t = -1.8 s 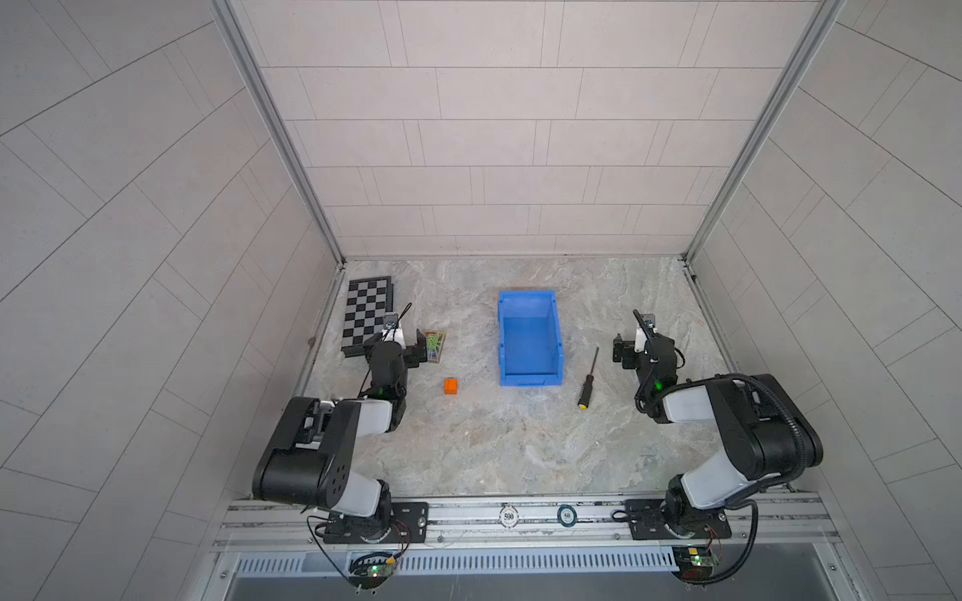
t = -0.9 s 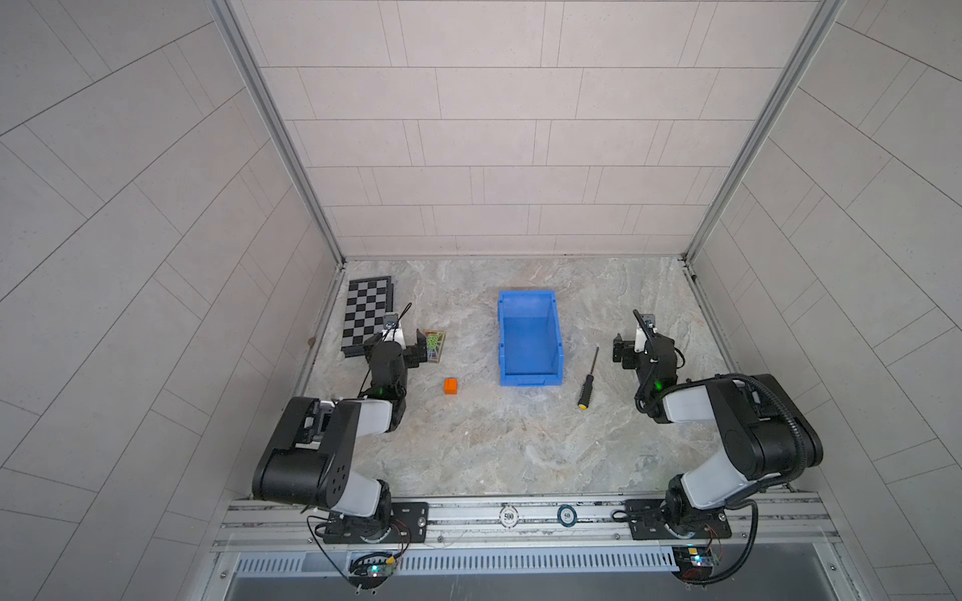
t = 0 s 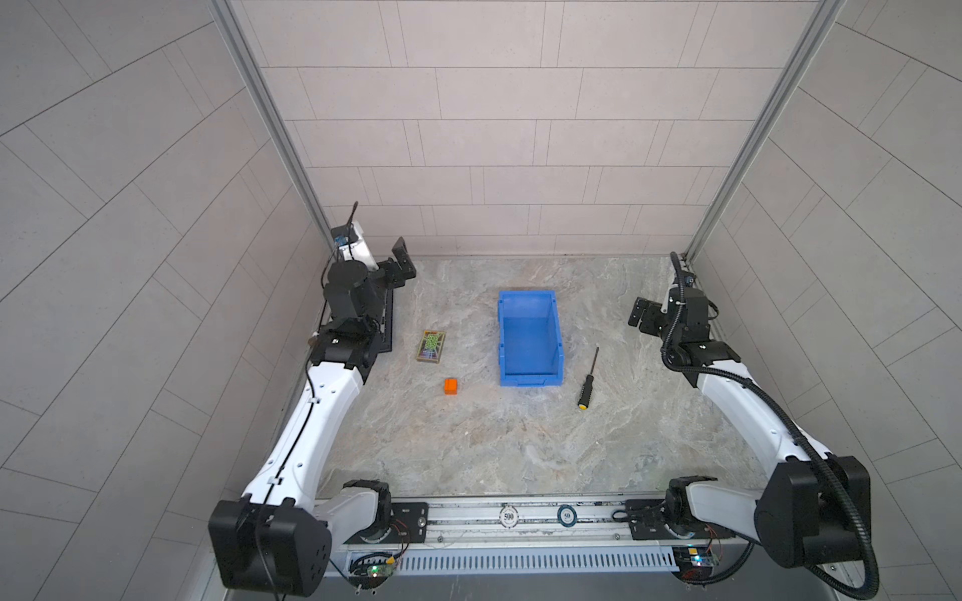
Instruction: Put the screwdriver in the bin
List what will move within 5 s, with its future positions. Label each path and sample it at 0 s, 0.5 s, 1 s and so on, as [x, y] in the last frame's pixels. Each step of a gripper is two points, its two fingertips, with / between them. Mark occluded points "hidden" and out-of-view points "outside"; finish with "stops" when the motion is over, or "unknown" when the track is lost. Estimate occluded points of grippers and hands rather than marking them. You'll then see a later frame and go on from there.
black and yellow screwdriver: [588, 380] [588, 380] [588, 380] [588, 380] [588, 380] [582, 349] [574, 307] [545, 313] [522, 338] [522, 343] [524, 347]
left gripper: [346, 242]/[401, 237] [366, 260]/[420, 259] [374, 270]/[427, 270] [373, 272]/[426, 272] [372, 273]/[424, 273] stops
right gripper: [639, 297]/[688, 304] [601, 351]/[641, 354] [580, 386]/[610, 388] [580, 389]/[603, 390] [579, 391]/[596, 393] [573, 359]/[588, 360] [566, 314]/[579, 314] [540, 323]/[553, 322] [520, 352]/[534, 349] [522, 358]/[535, 352] [523, 361]/[537, 355]

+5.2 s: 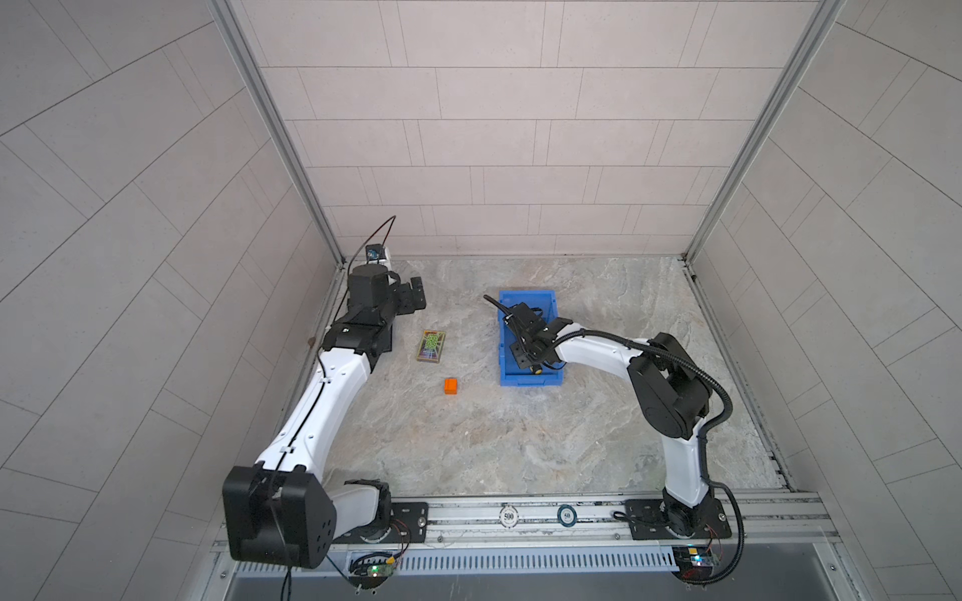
left gripper: [368, 276]/[419, 276] [368, 276]/[419, 276] [367, 275]/[418, 275] [343, 325]/[395, 314] [350, 344]/[397, 335] [364, 334]/[408, 330] [365, 329]/[409, 323] [364, 332]/[407, 325] [369, 335]/[412, 331] [375, 333]/[419, 331] [376, 332]/[421, 331]
right gripper: [523, 362]/[538, 355] [522, 337]/[553, 326] [595, 296]/[645, 296] [633, 317]/[681, 320] [630, 341]/[675, 343] [633, 331]/[677, 334] [641, 325]/[685, 330] [640, 329]/[683, 334] [629, 335]/[672, 338] [620, 334]/[663, 334] [618, 334]/[661, 334]

